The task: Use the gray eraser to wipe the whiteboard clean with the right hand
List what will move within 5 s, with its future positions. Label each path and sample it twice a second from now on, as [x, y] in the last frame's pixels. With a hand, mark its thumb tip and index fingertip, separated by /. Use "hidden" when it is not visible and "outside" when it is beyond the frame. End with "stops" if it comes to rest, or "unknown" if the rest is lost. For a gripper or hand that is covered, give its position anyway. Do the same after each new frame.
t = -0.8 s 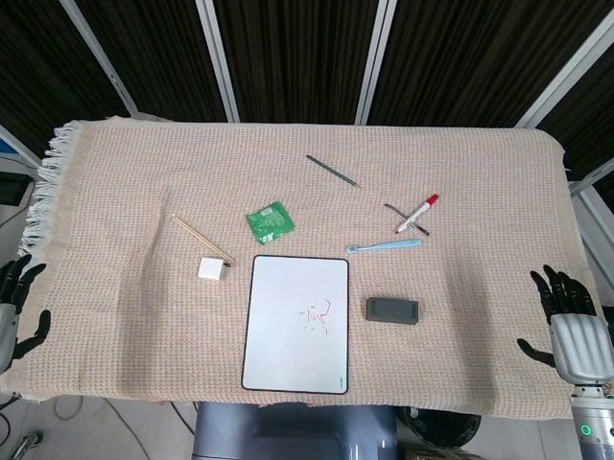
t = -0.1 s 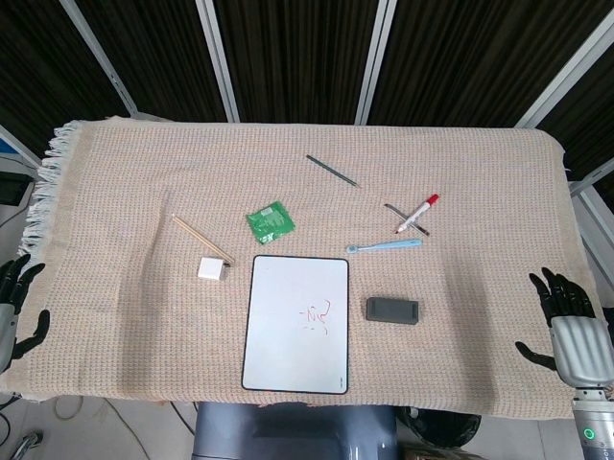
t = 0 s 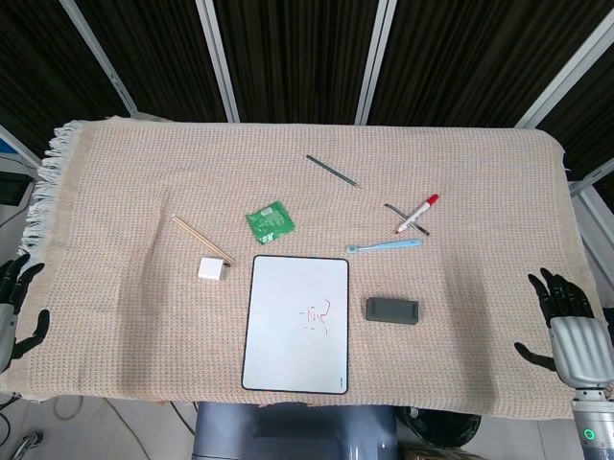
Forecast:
gray eraser: [392, 310] [392, 310] [392, 310] [392, 310] [392, 310] [392, 310] [391, 309] [380, 299] [342, 293] [324, 294] [318, 307]
right robot hand: [515, 344]/[529, 275] [493, 354]/[498, 283] [452, 339]/[448, 274] [417, 331]/[407, 273] [396, 328]/[387, 283] [387, 323]/[380, 290] [384, 321]/[379, 293] [373, 312]/[367, 285] [336, 305]/[329, 279] [317, 305]/[309, 280] [312, 320]/[303, 294]

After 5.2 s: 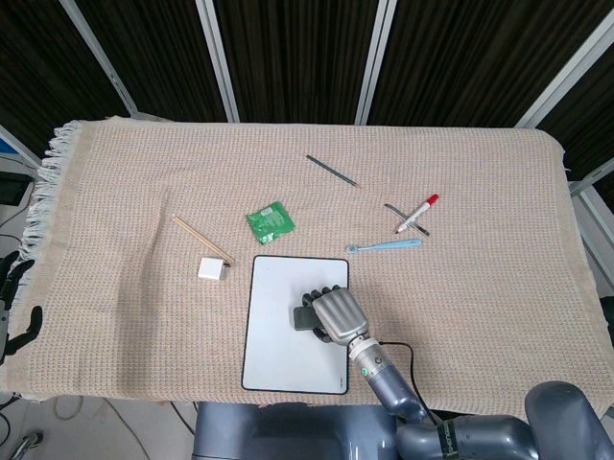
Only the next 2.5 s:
gray eraser: [319, 316] [320, 337] [328, 305] [357, 288] [386, 289] [397, 293]
right robot hand: [314, 329]/[304, 304] [316, 350]/[304, 326] [320, 318]/[311, 292] [350, 301]/[343, 274] [380, 302]/[372, 276] [394, 312]/[380, 267]

